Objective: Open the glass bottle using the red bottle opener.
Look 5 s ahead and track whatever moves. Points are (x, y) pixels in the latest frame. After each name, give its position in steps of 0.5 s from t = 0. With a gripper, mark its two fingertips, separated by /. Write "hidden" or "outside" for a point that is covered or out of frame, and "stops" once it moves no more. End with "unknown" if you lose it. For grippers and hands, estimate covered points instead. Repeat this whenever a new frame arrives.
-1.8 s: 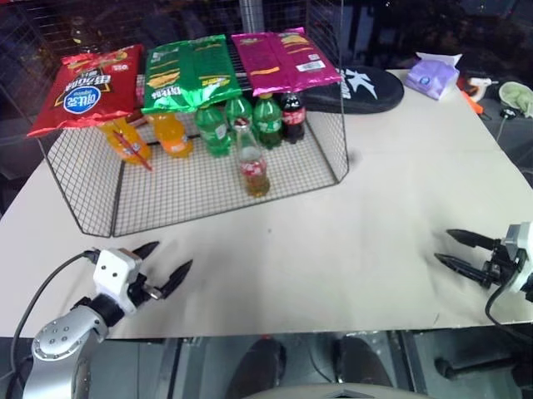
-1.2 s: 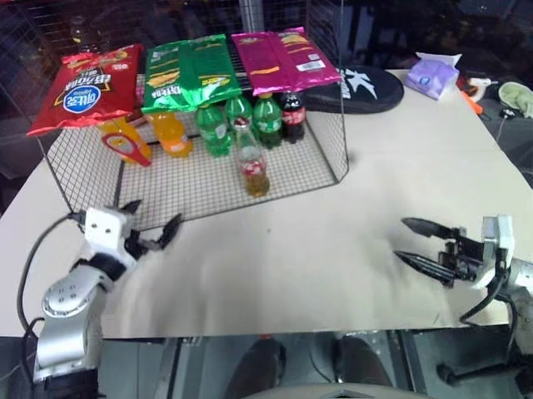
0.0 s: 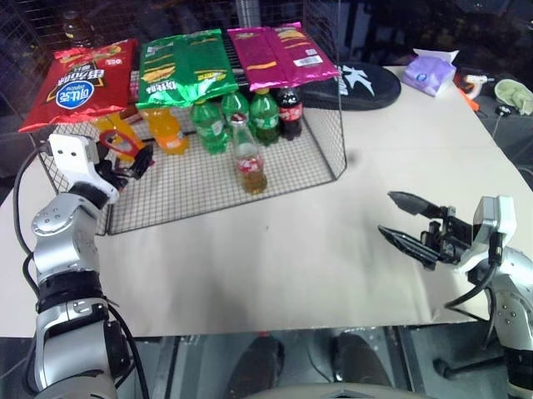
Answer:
red bottle opener: (125, 147) (123, 150) (125, 153) (199, 173) (273, 192) (287, 197) (291, 205) (344, 181) (369, 164) (361, 163) (358, 165)
left gripper: (112, 138)/(152, 145) (124, 142)/(145, 145) (134, 148)/(143, 147) (210, 169)/(217, 170) (286, 188)/(293, 192) (302, 193)/(308, 196) (290, 189)/(301, 197) (253, 179)/(271, 189) (229, 156)/(256, 165) (232, 141)/(262, 148) (235, 134)/(266, 141)
right gripper: (387, 194)/(377, 226) (388, 194)/(378, 226) (389, 194)/(378, 225) (346, 203)/(336, 229) (302, 210)/(289, 230) (291, 212)/(283, 223) (292, 222)/(287, 229) (346, 193)/(339, 198) (371, 171)/(363, 176) (364, 169)/(358, 174) (361, 171)/(353, 176)

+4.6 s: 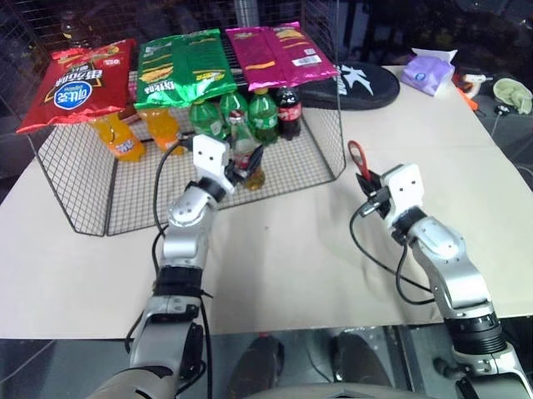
red bottle opener: (360, 163) (357, 164) (355, 163) (355, 156) (337, 145) (336, 148) (334, 150) (333, 152) stops
glass cola bottle: (247, 154) (248, 153) (250, 153) (264, 172) (280, 189) stops
metal bottle cap: (236, 114) (239, 113) (240, 112) (259, 134) (278, 154) (274, 158) stops
left gripper: (232, 138)/(263, 145) (235, 134)/(266, 141) (236, 134)/(266, 141) (253, 151)/(282, 163) (272, 166)/(299, 181) (268, 162)/(305, 187) (267, 160)/(307, 183) (266, 160)/(304, 181) (266, 161)/(302, 182) (271, 165)/(297, 179) (271, 165)/(298, 179)
right gripper: (363, 169)/(356, 174) (360, 171)/(353, 176) (358, 170)/(350, 175) (358, 161)/(351, 166) (344, 148)/(337, 155) (341, 149)/(335, 155) (340, 151)/(333, 159) (339, 153)/(333, 160) stops

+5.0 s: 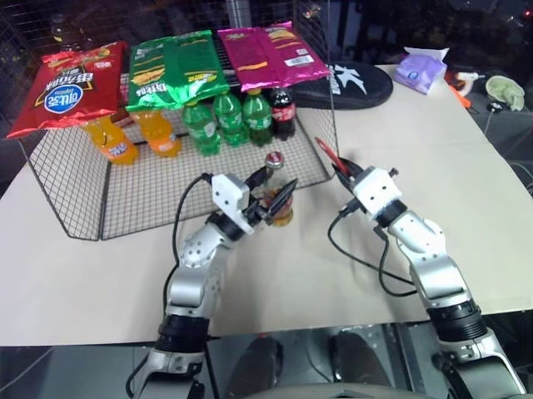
red bottle opener: (332, 156) (318, 151) (292, 162) (289, 161) (284, 162) (287, 154) (293, 142) (316, 130) (327, 160) (335, 202) (343, 212)
metal bottle cap: (275, 158) (277, 157) (275, 157) (272, 158) (271, 159) (274, 165) (266, 199) hidden hidden hidden (232, 248)
left gripper: (271, 165)/(298, 179) (272, 165)/(300, 178) (272, 166)/(299, 178) (269, 167)/(297, 179) (267, 168)/(295, 179) (270, 166)/(297, 178) (272, 163)/(301, 178) (266, 165)/(307, 185) (266, 171)/(301, 196) (248, 198)/(278, 224) (216, 226)/(247, 250)
right gripper: (338, 157)/(331, 164) (324, 150)/(319, 159) (303, 153)/(302, 167) (299, 152)/(298, 165) (292, 153)/(293, 166) (296, 139)/(300, 154) (303, 124)/(307, 140) (326, 119)/(325, 135) (333, 159)/(329, 166) (342, 205)/(326, 216) (389, 222)/(367, 239)

